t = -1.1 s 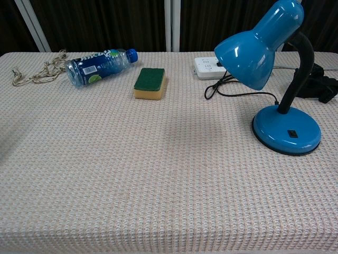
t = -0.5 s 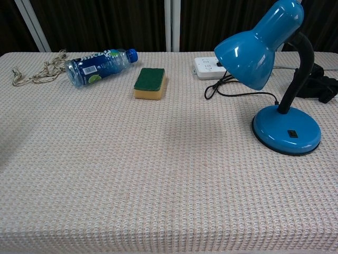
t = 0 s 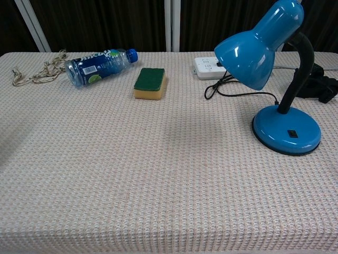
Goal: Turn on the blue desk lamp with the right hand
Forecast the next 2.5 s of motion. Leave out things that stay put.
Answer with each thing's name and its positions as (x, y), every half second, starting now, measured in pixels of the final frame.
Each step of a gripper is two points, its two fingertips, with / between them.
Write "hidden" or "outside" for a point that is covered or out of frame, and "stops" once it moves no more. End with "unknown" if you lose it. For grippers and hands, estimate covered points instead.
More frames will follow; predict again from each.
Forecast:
right gripper: outside outside (298, 121)/(332, 155) (290, 133)/(327, 165) (290, 135)/(325, 173) outside

